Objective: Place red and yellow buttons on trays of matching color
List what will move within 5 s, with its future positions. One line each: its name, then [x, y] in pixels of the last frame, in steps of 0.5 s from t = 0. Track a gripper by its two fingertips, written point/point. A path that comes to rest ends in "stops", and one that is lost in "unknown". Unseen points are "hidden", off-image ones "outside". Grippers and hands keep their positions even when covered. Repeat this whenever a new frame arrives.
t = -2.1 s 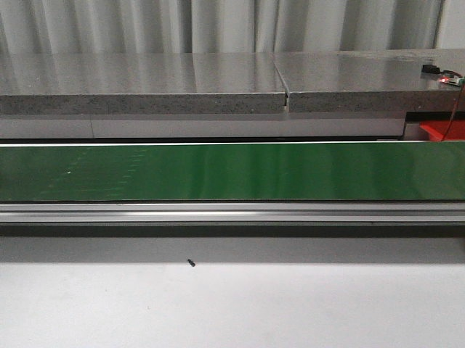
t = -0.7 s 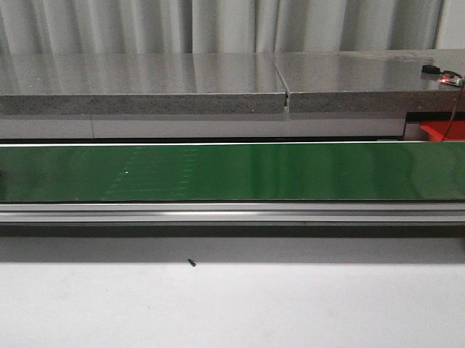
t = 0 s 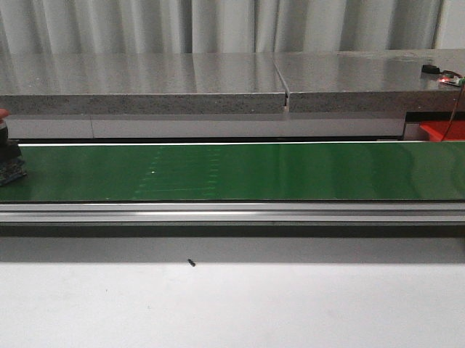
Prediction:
red mushroom push button: [3, 148] [19, 147] [36, 146] [56, 146] [78, 146] [101, 146] [123, 146] [147, 146] [168, 146] [190, 146] [211, 146]

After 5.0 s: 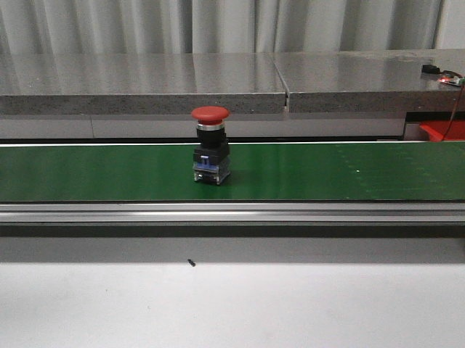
red mushroom push button: [211, 146] [233, 146] [255, 145] [279, 145] [304, 145] [328, 144] [350, 144] [372, 144] [393, 143] [404, 138] hidden
red mushroom push button: hidden hidden [1, 152] [13, 149] [28, 145] [44, 141] [63, 141] [83, 141] [103, 141] [124, 141] [147, 140]
robot's right gripper: outside outside outside outside outside outside outside [421, 71]/outside [372, 115]/[422, 119] [383, 113]/[409, 116] outside

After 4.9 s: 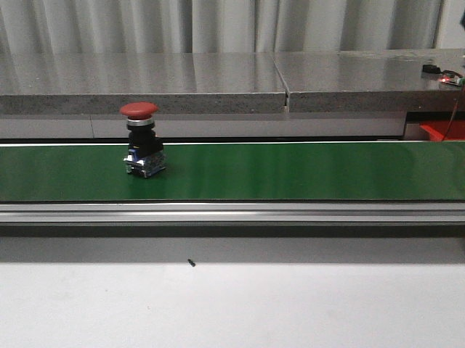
red mushroom push button: [143, 140] [164, 140] [187, 140] [210, 140] [231, 139] [252, 139] [274, 139] [297, 139] [319, 138] [335, 138] hidden
robot's right gripper: outside outside outside outside outside outside [403, 12]/[452, 22] [314, 94]/[360, 95] [292, 111]/[330, 109] [316, 120]/[339, 118] outside

